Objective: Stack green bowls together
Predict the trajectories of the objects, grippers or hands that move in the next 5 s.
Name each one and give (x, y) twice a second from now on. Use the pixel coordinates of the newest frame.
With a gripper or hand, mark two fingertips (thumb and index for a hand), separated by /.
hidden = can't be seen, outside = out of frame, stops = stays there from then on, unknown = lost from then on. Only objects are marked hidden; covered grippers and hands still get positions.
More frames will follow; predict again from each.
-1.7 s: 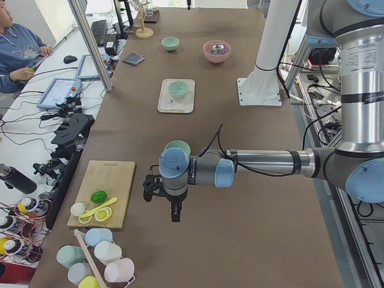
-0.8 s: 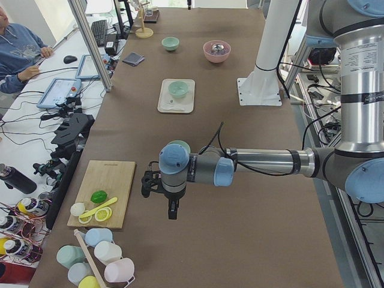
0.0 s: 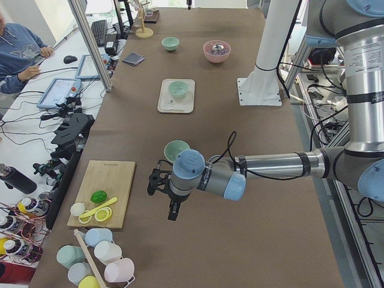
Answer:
hand on the right: (43, 55)/(47, 57) (43, 55)/(47, 57) (43, 55)/(47, 57) (43, 55)/(47, 57) (43, 55)/(47, 57) (30, 39)/(30, 37) (14, 20)/(9, 11) (14, 19)/(9, 9) (17, 20)/(12, 11) (20, 20)/(15, 12) (22, 21)/(17, 13)
robot's left gripper: (171, 215)/(176, 193) (172, 217)/(177, 195) (170, 212)/(175, 190) (169, 195)/(172, 174) (167, 181)/(169, 162) (167, 174)/(168, 156) (169, 169)/(170, 152) (169, 167)/(170, 150) (169, 166)/(170, 149) (170, 166)/(170, 150) (175, 167)/(176, 152)
robot's right gripper: (189, 10)/(188, 6) (189, 11)/(188, 6) (190, 11)/(188, 6) (188, 13)/(186, 9) (180, 23)/(177, 18) (168, 33)/(165, 28) (166, 39)/(163, 34) (169, 41)/(167, 36) (170, 42)/(169, 39) stops

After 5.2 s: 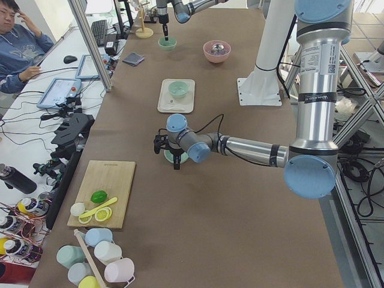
green bowl: (176, 154) (177, 155) (178, 148) (178, 135) (175, 120) (175, 112) (175, 109) (175, 107) (175, 104) (175, 102) (173, 95)
green bowl: (167, 44) (165, 44) (166, 47) (168, 52) (171, 61) (174, 69) (176, 74) (177, 76) (178, 79) (179, 81) (178, 84)
hand on the right: (22, 21)/(17, 13) (22, 22)/(17, 15) (19, 22)/(15, 16) (17, 22)/(13, 16) (17, 23)/(13, 16) (17, 22)/(13, 16) (18, 23)/(14, 17) (19, 24)/(16, 19) (20, 25)/(18, 21) (21, 27)/(20, 24) (31, 35)/(31, 34)
robot's left gripper: (177, 168)/(178, 154) (179, 168)/(180, 162) (180, 162)/(181, 161) (179, 145)/(179, 144) (177, 129)/(177, 129) (176, 123)/(176, 122) (177, 119)/(177, 118) (176, 113)/(176, 112) stops
robot's right gripper: (167, 41)/(167, 41) (165, 42)/(165, 42) (166, 44)/(166, 44) (169, 50)/(170, 50) (173, 59)/(173, 58) (177, 67)/(177, 66) (178, 71)/(178, 71) (178, 74)/(178, 74) (178, 76)/(179, 76) (180, 78)/(180, 78) (177, 78)/(179, 74)

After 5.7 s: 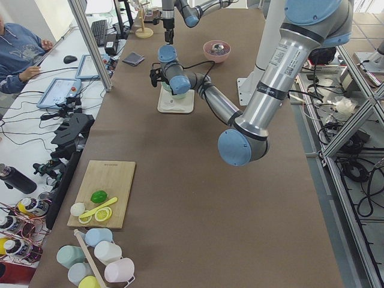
green bowl: (172, 84) (174, 80) (177, 75) (178, 74) (177, 76) (177, 81) (178, 86) stops
robot's left gripper: (175, 93)/(175, 92) (179, 86)/(179, 85) (181, 83)/(181, 82) (180, 83)/(180, 82) (179, 84)/(179, 83) (179, 84)/(179, 83) (178, 87)/(178, 78) (174, 93)/(174, 80) (165, 113)/(169, 100) (160, 153)/(168, 139) (171, 191)/(180, 172)
robot's right gripper: (169, 49)/(172, 46) (170, 34)/(171, 31) (172, 29)/(173, 26) (172, 29)/(173, 26) (172, 29)/(173, 26) (172, 29)/(173, 26) (172, 30)/(173, 26) (171, 27)/(172, 23) (171, 19)/(171, 15) (173, 13)/(171, 8) (175, 10)/(173, 5)

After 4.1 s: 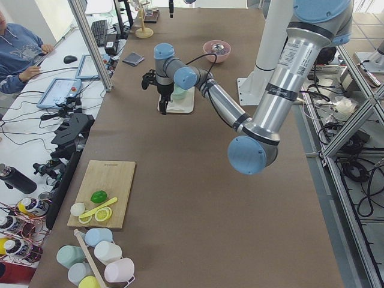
hand on the left: (39, 67)/(41, 71) (39, 67)/(41, 71) (39, 67)/(41, 71) (39, 67)/(41, 71) (37, 68)/(40, 71) (34, 70)/(36, 73) (31, 73)/(33, 75) (29, 74)/(33, 76) (28, 74)/(31, 77) (27, 74)/(29, 77) (26, 74)/(28, 78)
robot's left gripper: (164, 116)/(169, 104) (160, 158)/(169, 143) (172, 194)/(180, 175) (174, 209)/(180, 187) (174, 210)/(179, 188) (175, 212)/(179, 191) (174, 218)/(179, 196) stops
robot's right gripper: (172, 18)/(171, 14) (173, 12)/(171, 7) (175, 10)/(173, 5) (175, 10)/(174, 6) (176, 10)/(175, 6) (176, 10)/(174, 5) (177, 9)/(175, 4) (178, 9)/(177, 4) stops

